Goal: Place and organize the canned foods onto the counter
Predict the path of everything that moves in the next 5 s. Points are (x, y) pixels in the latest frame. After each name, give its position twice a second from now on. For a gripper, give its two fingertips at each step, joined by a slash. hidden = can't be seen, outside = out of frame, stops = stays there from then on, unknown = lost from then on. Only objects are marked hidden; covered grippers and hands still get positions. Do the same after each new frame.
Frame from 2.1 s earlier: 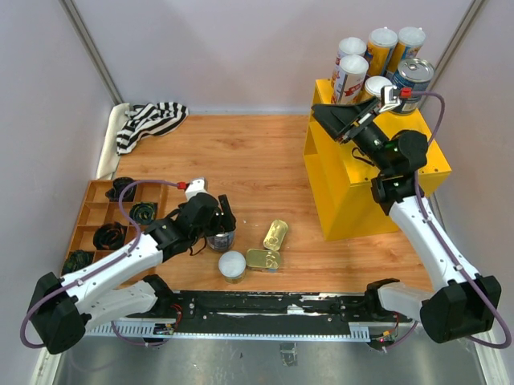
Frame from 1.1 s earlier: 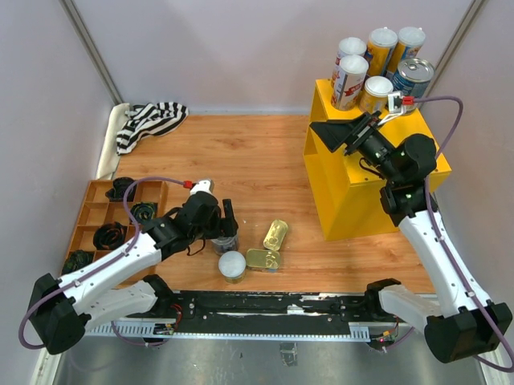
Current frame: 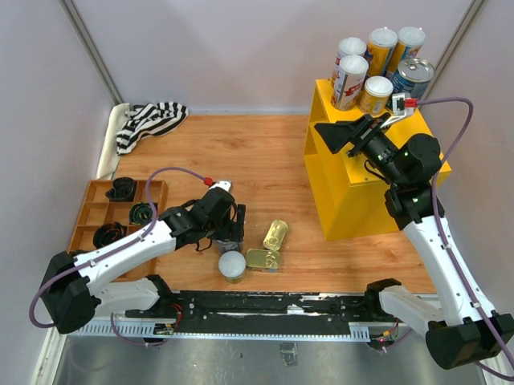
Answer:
silver-topped can with dark blue label: (230, 240) (234, 236) (246, 220) (250, 213) (250, 212) (250, 212) (250, 212) (250, 212) (250, 212) (250, 212) (250, 206)
robot's left gripper: (215, 229)/(243, 233) (223, 225)/(248, 230) (237, 207)/(261, 213) (241, 200)/(265, 206) (230, 176)/(258, 181) (198, 164)/(225, 162) (185, 170)/(210, 164) stops
robot's right gripper: (317, 124)/(336, 121) (320, 123)/(340, 122) (322, 126)/(346, 123) (326, 126)/(352, 121) (313, 129)/(338, 122) (253, 157)/(277, 137) (233, 183)/(255, 165) (244, 214)/(266, 197) (240, 220)/(260, 203) (236, 217)/(256, 200) (237, 216)/(255, 201)

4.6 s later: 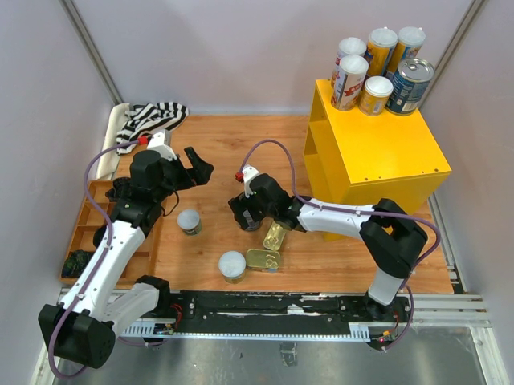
silver-topped can with dark blue label: (250, 212) (250, 204) (255, 189) (308, 130) (394, 133) (407, 136) (410, 129) (413, 121) (417, 117) (421, 114) (421, 111)
robot's left gripper: (187, 171)/(212, 166) (187, 171)/(212, 166) (186, 171)/(212, 166) (189, 166)/(214, 162) (195, 168)/(219, 166) (198, 169)/(222, 167) (199, 170)/(223, 169) (200, 171)/(224, 170) (202, 170)/(225, 169) stops
robot's right gripper: (235, 217)/(256, 201) (237, 216)/(256, 201) (235, 191)/(254, 171) (297, 132)/(329, 111) (382, 129)/(420, 124) (392, 118)/(433, 121) (390, 134)/(427, 140) (395, 122)/(430, 130) (404, 118)/(439, 126) stops

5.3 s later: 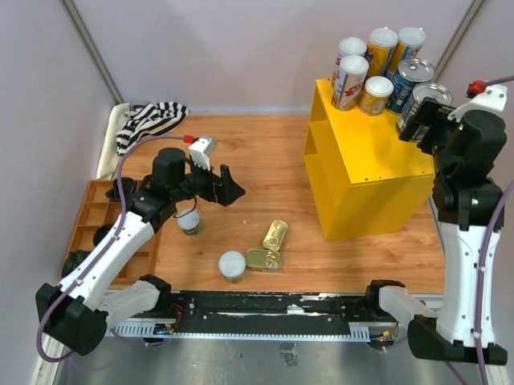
white-lidded can with green and orange label: (232, 266) (232, 266) (232, 266) (232, 266) (232, 266) (233, 268) (233, 268) hidden hidden hidden (276, 190)
robot's left gripper: (222, 181)/(243, 189) (218, 200)/(240, 210) (220, 203)/(242, 213) (224, 215)/(248, 226) (224, 243)/(250, 253) (222, 255)/(250, 265) (220, 268)/(248, 276) (222, 268)/(244, 275) (246, 232)/(268, 246) (259, 187)/(282, 204) (263, 185)/(284, 202)
robot's right gripper: (413, 118)/(453, 131) (397, 132)/(428, 141) (390, 127)/(422, 134) (359, 139)/(391, 140) (338, 146)/(368, 141) (338, 151)/(369, 144) (338, 151)/(369, 144) (337, 152)/(368, 145) (329, 158)/(357, 147) (303, 201)/(317, 170) (275, 223)/(285, 184)

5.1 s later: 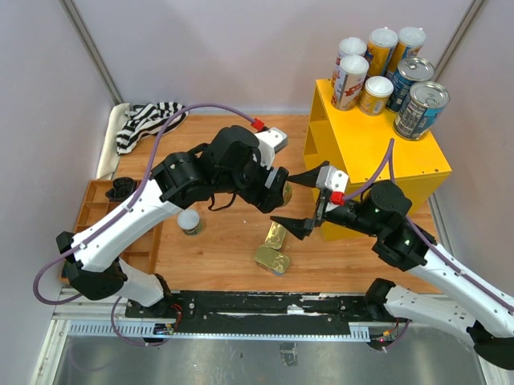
white-lidded can with green and orange label: (276, 190) (277, 188) (277, 185) (276, 182) (279, 181) (288, 163) (348, 119) (368, 127) (374, 133) (375, 135) (372, 129)
robot's left gripper: (262, 184)/(284, 201) (261, 180)/(282, 196) (263, 181)/(284, 197) (257, 172)/(281, 187) (221, 128)/(248, 143) (191, 131)/(219, 132) (205, 159)/(230, 159) (213, 168)/(236, 169) (219, 169)/(241, 170) (221, 170)/(242, 171) (222, 173)/(243, 174)
robot's right gripper: (271, 216)/(284, 179) (262, 205)/(281, 171) (261, 197)/(279, 171) (263, 196)/(279, 174) (269, 204)/(285, 181) (275, 175)/(294, 153) (333, 129)/(360, 121) (351, 132)/(378, 130) (350, 139)/(386, 139) (356, 150)/(386, 151) (357, 147)/(370, 148)

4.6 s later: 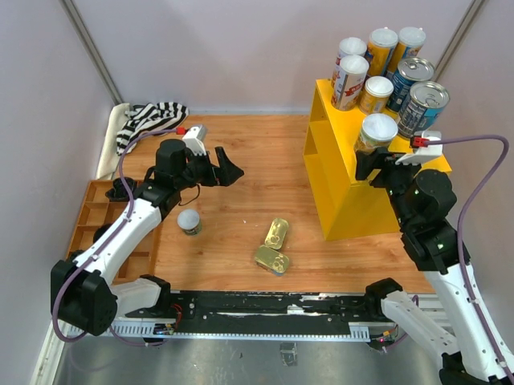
white-lidded can with green and orange label: (375, 135) (371, 129) (368, 124) (367, 121) (369, 119) (372, 118) (374, 117) (377, 116) (380, 114) (384, 113) (385, 113)
robot's left gripper: (221, 170)/(243, 171) (222, 174)/(243, 174) (223, 178)/(243, 178) (222, 179)/(242, 180) (222, 180)/(242, 180) (222, 180)/(243, 180) (222, 180)/(243, 180) (222, 180)/(243, 181) (222, 183)/(242, 184) (243, 209)/(266, 218) (255, 230)/(278, 240)
robot's right gripper: (358, 151)/(385, 152) (356, 147)/(369, 148) (332, 144)/(344, 144) (329, 135)/(341, 134) (338, 132)/(350, 132) (339, 128)/(350, 128) (341, 125)/(352, 126) (346, 124)/(359, 126) (347, 125)/(361, 127) (327, 127)/(357, 125) (316, 131)/(345, 120)

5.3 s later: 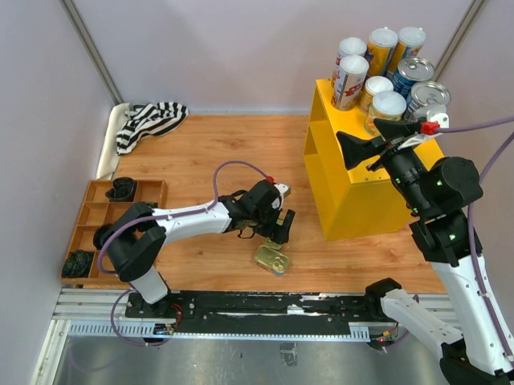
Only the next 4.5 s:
rectangular gold tin with blue label: (276, 233) (278, 233) (277, 229) (299, 178) (331, 150) (351, 150) (358, 144) (361, 144) stops
robot's left gripper: (266, 228)/(288, 240) (263, 235)/(285, 246) (264, 236)/(279, 244) (286, 184)/(300, 198) (316, 151)/(327, 169) (338, 150)/(346, 171) (345, 142)/(353, 162) (347, 140)/(354, 162) (351, 139)/(357, 162) (347, 123)/(358, 159)
robot's right gripper: (338, 130)/(372, 118) (344, 131)/(380, 119) (352, 132)/(389, 121) (370, 132)/(410, 124) (389, 132)/(431, 130) (369, 137)/(407, 133) (361, 134)/(395, 139) (367, 135)/(388, 143) (373, 142)/(391, 151) (377, 145)/(397, 154)

